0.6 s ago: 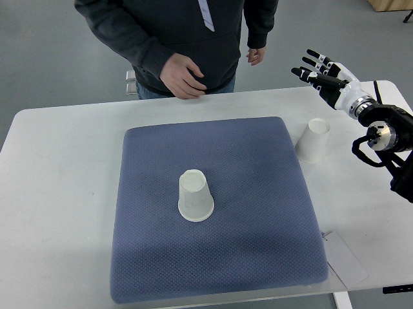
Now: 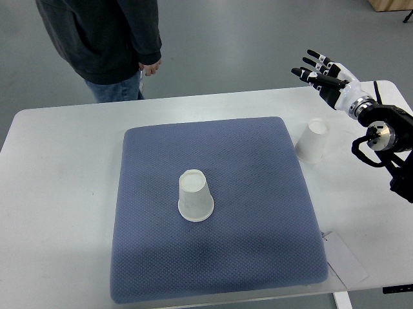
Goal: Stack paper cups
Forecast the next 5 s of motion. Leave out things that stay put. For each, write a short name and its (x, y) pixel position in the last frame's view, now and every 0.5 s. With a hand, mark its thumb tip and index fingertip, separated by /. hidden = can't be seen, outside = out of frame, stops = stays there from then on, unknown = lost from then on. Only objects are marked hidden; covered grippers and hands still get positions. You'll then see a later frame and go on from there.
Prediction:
white paper cup: (312, 141) (312, 141) (312, 141) (312, 141) (312, 141) (312, 141) (313, 142) (308, 119) (252, 94) (188, 123) (175, 156)
robot hand: (292, 70)/(308, 51) (293, 68)/(306, 44) (294, 65)/(305, 36) (297, 124)/(278, 80) (310, 143)/(282, 105) (320, 149)/(291, 115) (321, 147)/(298, 124) (314, 122)/(298, 105) (262, 96)/(242, 78) (203, 123)/(174, 108) (188, 154)/(157, 147)

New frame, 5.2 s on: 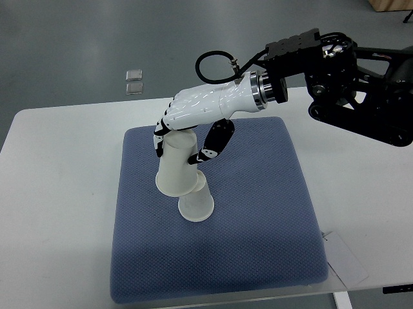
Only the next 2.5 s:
white paper cup: (177, 163) (185, 165) (190, 170) (194, 185) (195, 193) (195, 193)
robot hand: (189, 161)/(159, 155) (196, 164)/(167, 158) (205, 169)/(164, 157) (216, 153)/(165, 127) (248, 111)/(230, 79) (274, 82)/(290, 52)

